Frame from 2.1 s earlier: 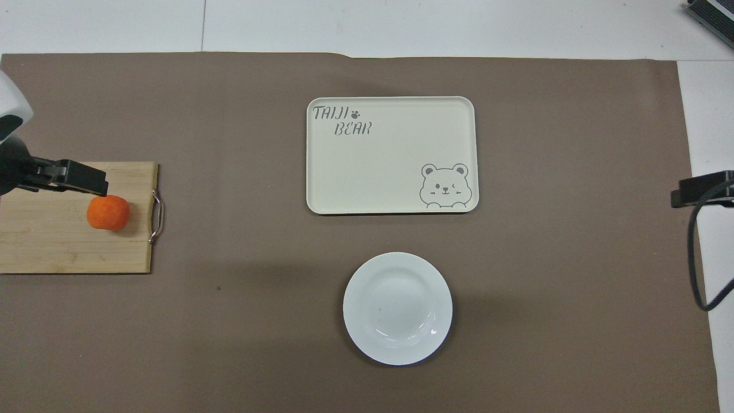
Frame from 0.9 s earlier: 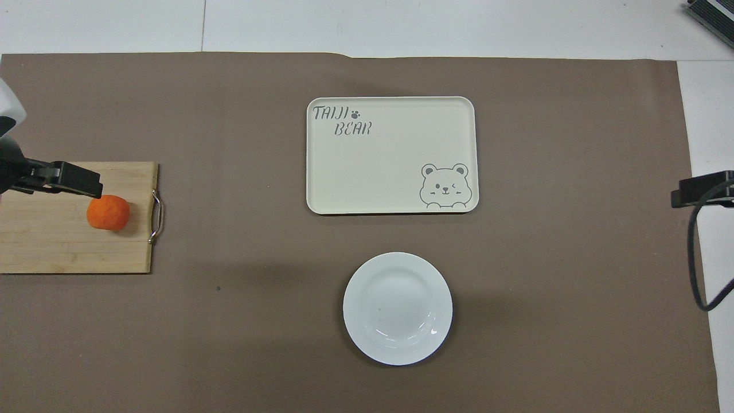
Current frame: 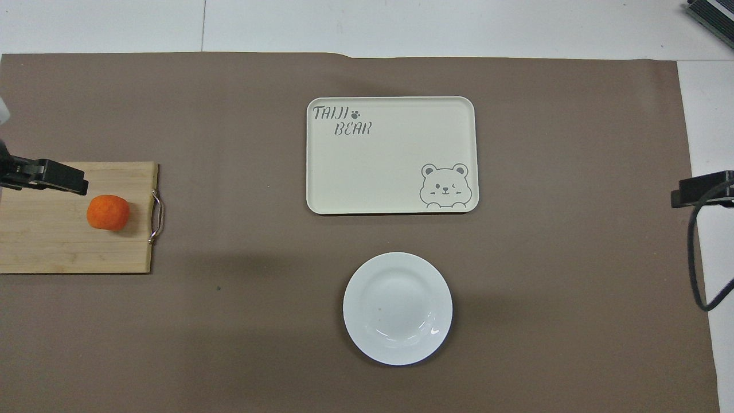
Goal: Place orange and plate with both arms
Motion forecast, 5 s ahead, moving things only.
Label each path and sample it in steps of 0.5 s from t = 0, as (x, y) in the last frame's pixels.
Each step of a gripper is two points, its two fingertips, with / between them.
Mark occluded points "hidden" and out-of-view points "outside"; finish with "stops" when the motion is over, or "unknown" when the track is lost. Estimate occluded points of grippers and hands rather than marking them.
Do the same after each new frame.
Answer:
orange: (109, 212) (109, 212) (109, 212) (109, 212) (108, 207) (97, 190) (124, 185) (199, 191) (295, 229) hidden hidden
left gripper: (84, 178)/(87, 189) (84, 173)/(87, 184) (108, 190)/(110, 198) (127, 204)/(128, 210) (130, 202)/(131, 208) (120, 181)/(123, 190) (152, 173)/(155, 184) (231, 177)/(232, 185) (331, 218)/(332, 226) (407, 282)/(406, 287) (419, 310)/(416, 315)

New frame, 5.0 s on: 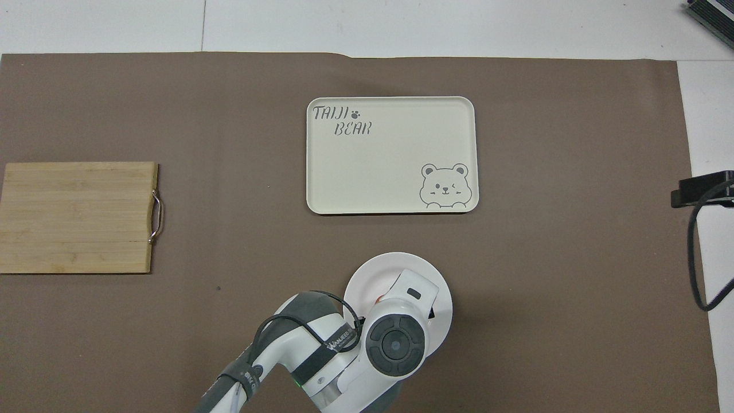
left gripper: (419, 310)/(416, 315) (405, 276)/(404, 281) (315, 208)/(315, 215) (215, 176)/(215, 187) (135, 177)/(136, 189) (114, 178)/(115, 190) stops

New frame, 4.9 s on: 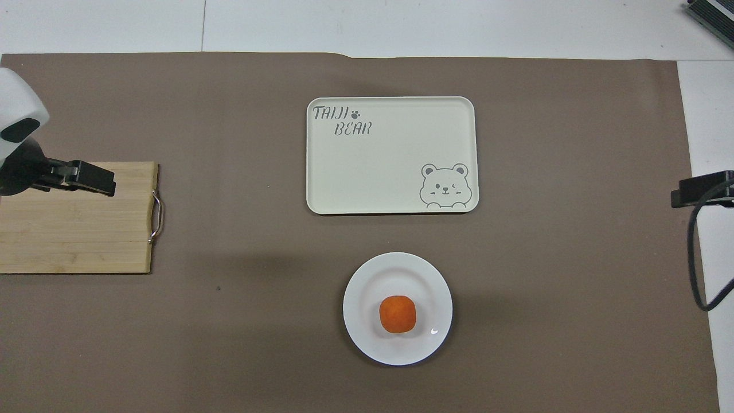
orange: (397, 313) (397, 313) (397, 313) (397, 313) (397, 313) (397, 313) (397, 313) (397, 313) (393, 314) (375, 278) (367, 271)
white round plate: (398, 309) (398, 309) (398, 309) (398, 309) (398, 309) (398, 309) (398, 309) (398, 309) (395, 309) (390, 305) (387, 291)
right gripper: (680, 188)/(672, 200) (680, 188)/(672, 200) (657, 190)/(649, 201) (589, 201)/(577, 212) (515, 225)/(501, 233) (467, 255)/(454, 260) (446, 278)/(432, 281) (433, 293)/(420, 296) (424, 298)/(423, 300) (423, 297)/(427, 299) (420, 283)/(423, 286)

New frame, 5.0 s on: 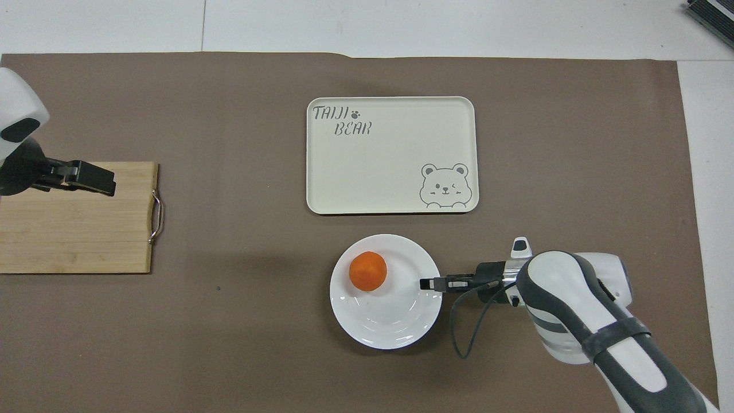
orange: (367, 271) (358, 263) (358, 205) (361, 149) (360, 134) (360, 140) stops
white round plate: (387, 291) (383, 266) (383, 211) (385, 159) (383, 145) (382, 149) stops
right gripper: (420, 283)/(423, 286) (419, 261)/(422, 263) (419, 209)/(423, 211) (421, 161)/(424, 164) (416, 147)/(419, 151) (415, 150)/(418, 154) (422, 144)/(417, 149) (442, 131)/(430, 138) (484, 132)/(480, 141) (546, 140)/(545, 149) (621, 166)/(614, 178)

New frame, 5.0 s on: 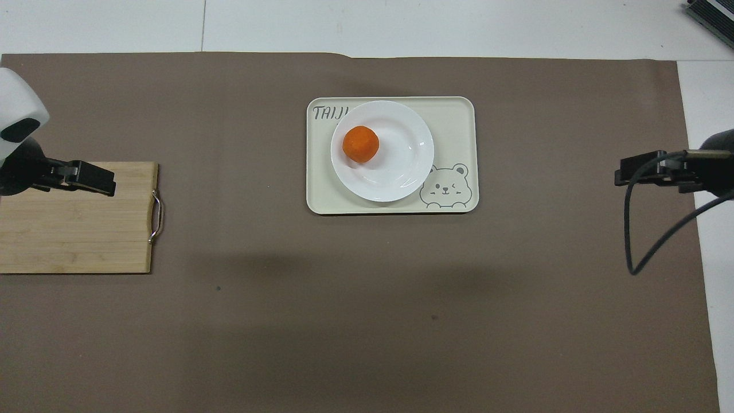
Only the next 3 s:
right gripper: (622, 166)/(615, 178) (651, 185)/(642, 197) (654, 196)/(645, 206) (663, 204)/(656, 215) (671, 205)/(664, 216) stops

